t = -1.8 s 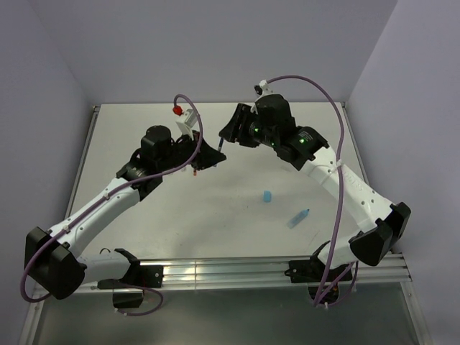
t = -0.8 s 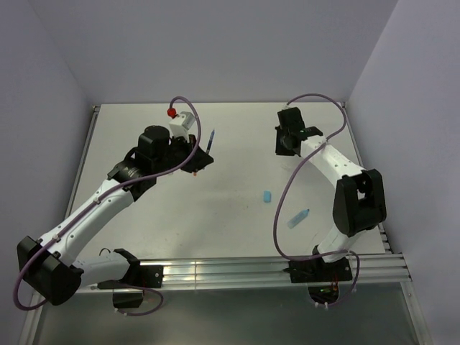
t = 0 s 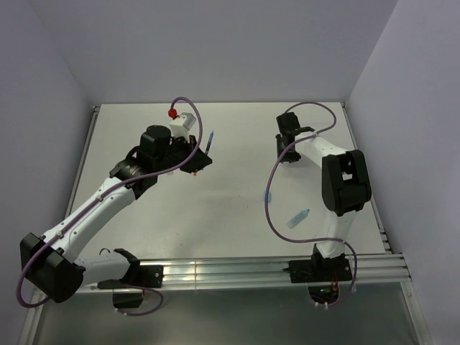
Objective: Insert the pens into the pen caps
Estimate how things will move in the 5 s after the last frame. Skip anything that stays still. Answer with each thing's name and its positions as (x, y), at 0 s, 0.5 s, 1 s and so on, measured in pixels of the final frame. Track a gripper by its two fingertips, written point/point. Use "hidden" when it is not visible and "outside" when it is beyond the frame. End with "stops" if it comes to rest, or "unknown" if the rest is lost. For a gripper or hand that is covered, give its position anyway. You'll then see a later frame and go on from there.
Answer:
thin dark blue pen: (208, 150) (207, 150) (207, 150) (207, 151) (207, 151) (208, 151) (208, 151) (209, 152) (210, 154) (212, 155) (220, 150)
clear pen cap: (286, 168) (286, 168) (286, 168) (286, 168) (286, 168) (286, 168) (286, 169) (285, 170) (283, 170) (281, 170) (266, 130)
robot's left gripper: (210, 160)/(210, 160) (209, 160)/(210, 160) (209, 160)/(210, 161) (209, 161)/(210, 161) (209, 161)/(210, 161) (210, 162)/(210, 162) (210, 162)/(211, 162) (210, 162)/(211, 163) (211, 164)/(212, 164) (212, 164)/(213, 165) (225, 159)/(225, 160)
robot's right gripper: (284, 162)/(290, 161) (283, 163)/(289, 162) (281, 163)/(287, 163) (281, 164)/(287, 164) (282, 165)/(287, 165) (284, 167)/(288, 167) (283, 170)/(288, 170) (283, 170)/(288, 171) (286, 172)/(288, 172) (284, 173)/(285, 173) (267, 119)/(268, 120)

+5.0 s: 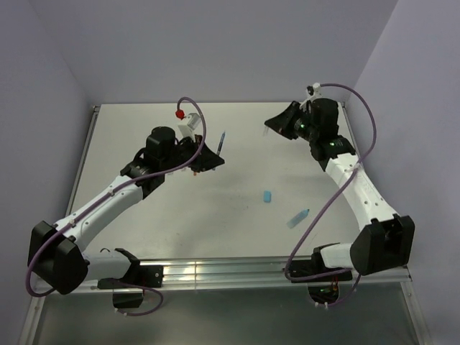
thin dark blue pen: (219, 150) (237, 149) (247, 155) stops
clear pen cap: (266, 130) (267, 121) (263, 121) (257, 126) (254, 129) (253, 130) (254, 130) (254, 129) (254, 130) (252, 131) (250, 132)
robot's left gripper: (223, 160)/(224, 161) (244, 156)/(245, 156) (250, 165)/(250, 165) stops
robot's right gripper: (267, 123)/(268, 123) (271, 110)/(271, 111) (266, 112)/(267, 112) (259, 117)/(259, 117) (256, 120)/(257, 120) (256, 120)/(256, 120) (257, 119)/(257, 119) (257, 119)/(257, 119) (255, 118)/(255, 119) (254, 120)/(254, 121) (251, 122)/(252, 123)

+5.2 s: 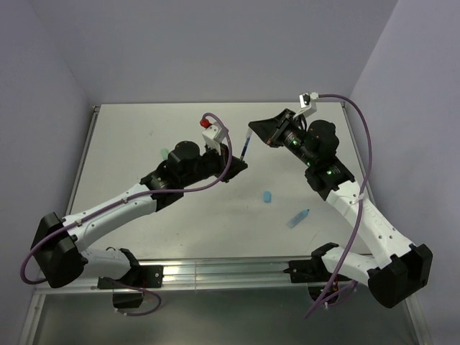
thin dark blue pen: (243, 154) (237, 153) (229, 151) (224, 152) (220, 155) (215, 158) (209, 165) (209, 165) (209, 165) (223, 168) (216, 154)
clear pen cap: (249, 133) (242, 133) (234, 133) (229, 135) (224, 137) (218, 141) (213, 146) (213, 145) (212, 145) (223, 150) (215, 139)
robot's left gripper: (245, 163)/(246, 164) (239, 161)/(240, 162) (231, 160)/(232, 161) (228, 161)/(228, 161) (223, 162)/(224, 163) (216, 165)/(217, 166) (210, 170)/(211, 170) (207, 167)/(208, 167) (209, 166)/(210, 167) (207, 137)/(214, 140) (187, 142)/(197, 146)
robot's right gripper: (251, 123)/(251, 123) (244, 124)/(245, 124) (235, 124)/(236, 124) (231, 125)/(232, 125) (225, 128)/(225, 128) (219, 133)/(219, 133) (214, 139)/(215, 139) (207, 145)/(208, 145) (206, 138)/(208, 138) (226, 148)/(227, 148) (213, 124)/(214, 124)

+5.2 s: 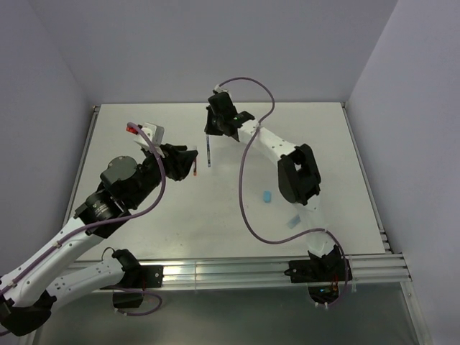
clear pen cap: (208, 138) (206, 143) (206, 146) (207, 149) (207, 149) (207, 149) (207, 149) (207, 149) (207, 149) (207, 149) hidden
light blue highlighter: (298, 218) (298, 218) (298, 218) (298, 218) (298, 218) (298, 218) (298, 218) (298, 218) (268, 187) (237, 154) (213, 148)
robot's left gripper: (186, 146)/(196, 150) (182, 149)/(193, 152) (182, 148)/(192, 152) (183, 149)/(193, 152) (186, 152)/(195, 154) (186, 152)/(195, 154) (186, 152)/(195, 154) (186, 151)/(194, 153) (192, 153)/(200, 155) (203, 158)/(212, 161) (203, 155)/(212, 159)
robot's right gripper: (206, 130)/(207, 130) (205, 139)/(206, 139) (204, 139)/(208, 140) (223, 137)/(230, 138) (282, 185)/(293, 190) (293, 199)/(304, 208) (299, 208)/(309, 217) (297, 212)/(305, 219) (295, 208)/(299, 211) (236, 145)/(240, 147) (209, 141)/(213, 143)

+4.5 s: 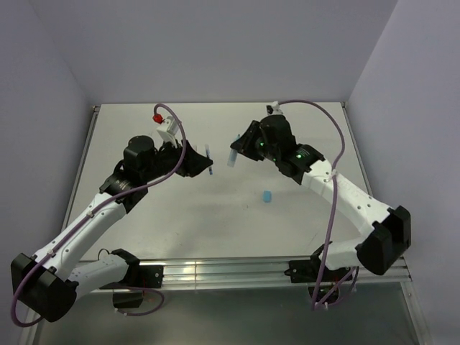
light blue highlighter: (234, 152) (211, 148) (203, 153) stops
robot's left gripper: (203, 158)/(212, 161) (202, 155)/(212, 158) (201, 154)/(210, 157) (203, 154)/(205, 154) stops
robot's right gripper: (233, 145)/(237, 147) (208, 141)/(212, 143) (200, 148)/(204, 149) (198, 145)/(204, 146) (242, 132)/(252, 134) (264, 183)/(274, 184) (263, 191)/(270, 192) (260, 199)/(262, 199) (259, 201)/(261, 202) (261, 202)/(262, 202) (264, 204)/(265, 204)

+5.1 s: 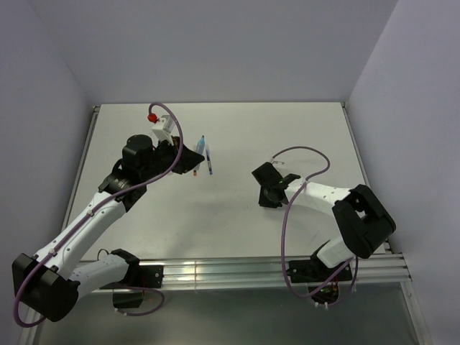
light blue highlighter: (200, 152) (200, 152) (200, 152) (200, 152) (200, 152) (200, 152) (200, 152) (200, 152) (201, 153) (212, 152) (235, 147)
light blue highlighter cap: hidden hidden (265, 196) (266, 195) (266, 195) (266, 195) (266, 195) (266, 195) (266, 193) (260, 169) (257, 122)
robot's left gripper: (201, 156)/(203, 157) (201, 156)/(203, 157) (201, 156)/(203, 157) (201, 156)/(203, 157) (201, 156)/(203, 157) (201, 156)/(203, 157) (201, 156)/(203, 157) (201, 156)/(203, 157) (201, 156)/(203, 157) (209, 156)/(211, 157) (237, 150)/(239, 151)
robot's right gripper: (265, 204)/(266, 204) (268, 202)/(269, 202) (270, 200)/(272, 200) (272, 197)/(273, 197) (273, 188)/(278, 189) (268, 188)/(276, 190) (265, 189)/(274, 191) (263, 193)/(272, 195) (265, 194)/(270, 195) (251, 153)/(257, 154) (254, 122)/(259, 124)

